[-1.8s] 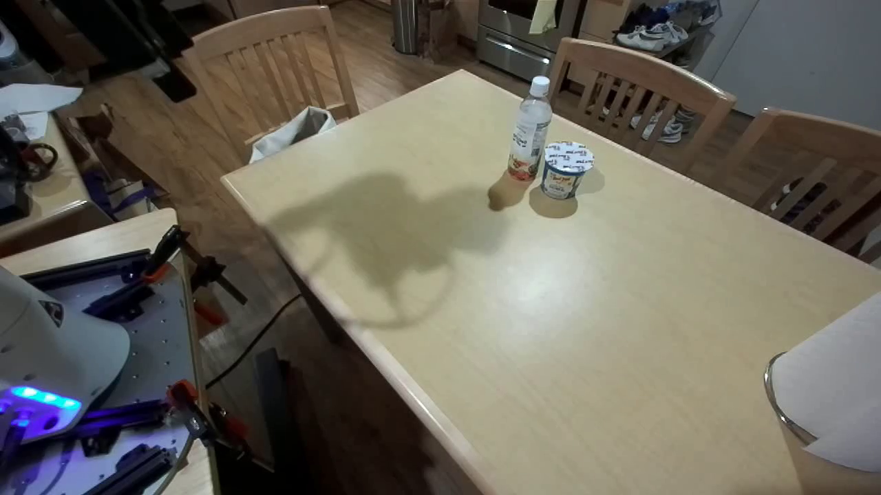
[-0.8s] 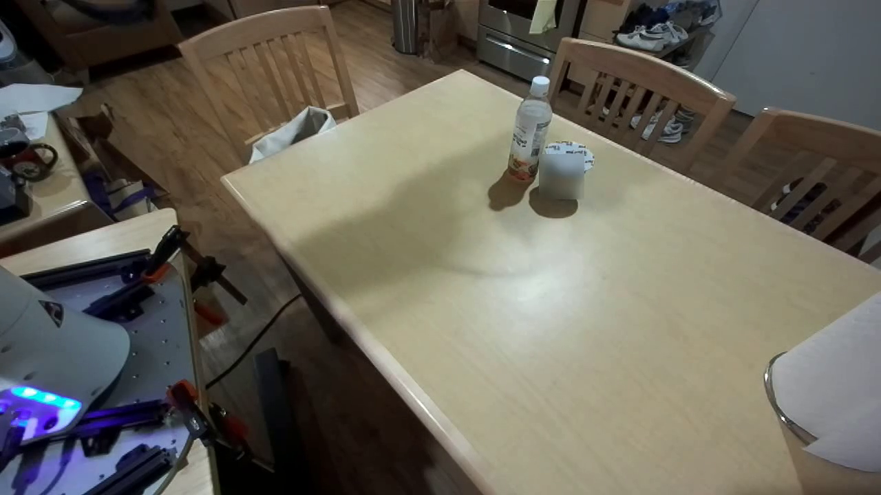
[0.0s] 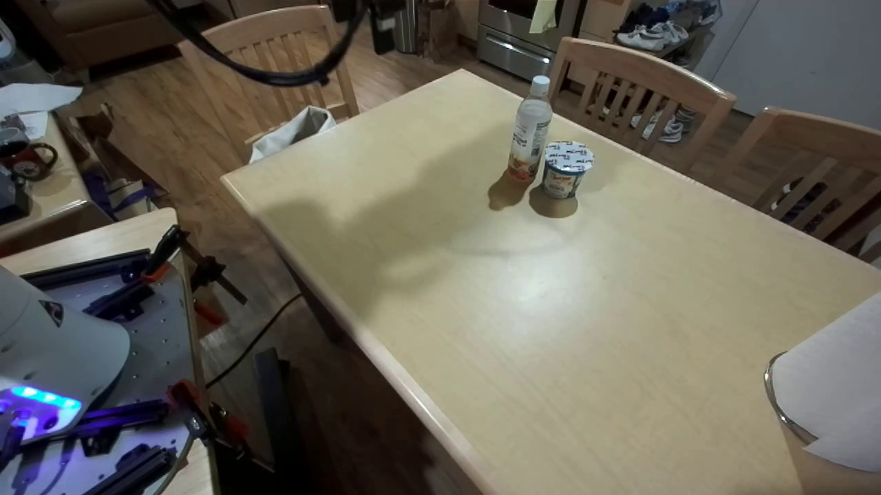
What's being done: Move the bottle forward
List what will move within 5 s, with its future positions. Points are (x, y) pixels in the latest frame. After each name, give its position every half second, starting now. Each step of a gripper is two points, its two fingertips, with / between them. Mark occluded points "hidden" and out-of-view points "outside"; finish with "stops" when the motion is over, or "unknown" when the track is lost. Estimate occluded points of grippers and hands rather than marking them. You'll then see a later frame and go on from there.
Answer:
gripper: (385, 54)/(348, 25) (481, 78)/(438, 59) (499, 61)/(454, 46) (530, 88)/(486, 75) (571, 37)/(523, 32) (556, 59)/(514, 47) (543, 73)/(506, 56) (541, 92)/(506, 71) (545, 97)/(510, 78) (543, 103)/(519, 91) (550, 103)/(518, 87)

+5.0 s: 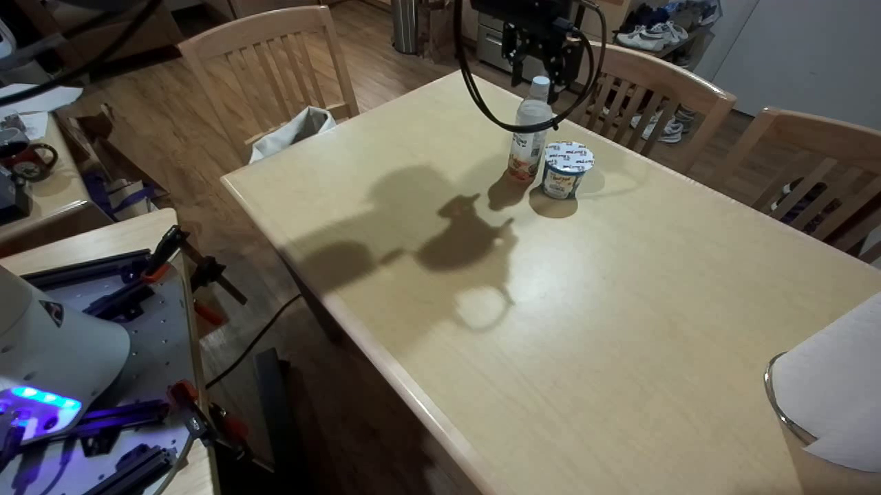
clear plastic bottle with white cap: (530, 132) (530, 132) (530, 132) (530, 130) (521, 120) (496, 111) (475, 120) (454, 141) (420, 165) (379, 178) (357, 187)
gripper: (550, 103)/(518, 87) (557, 99)/(519, 81) (556, 100)/(526, 86) (548, 99)/(534, 92) (542, 88)/(527, 81) (512, 69)/(497, 63) (489, 80)/(474, 73) (469, 108)/(455, 101) (425, 131)/(412, 123) (377, 139)/(366, 130) (356, 152)/(346, 141)

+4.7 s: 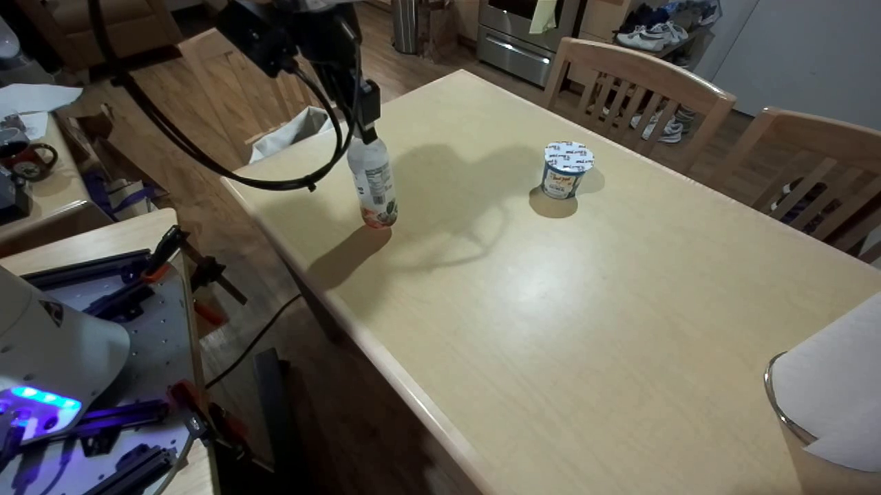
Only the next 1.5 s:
clear plastic bottle with white cap: (372, 179) (351, 190) (346, 194) (342, 201)
gripper: (370, 141)/(358, 131) (353, 158)/(344, 146) (348, 162)/(338, 150) (338, 167)/(326, 157)

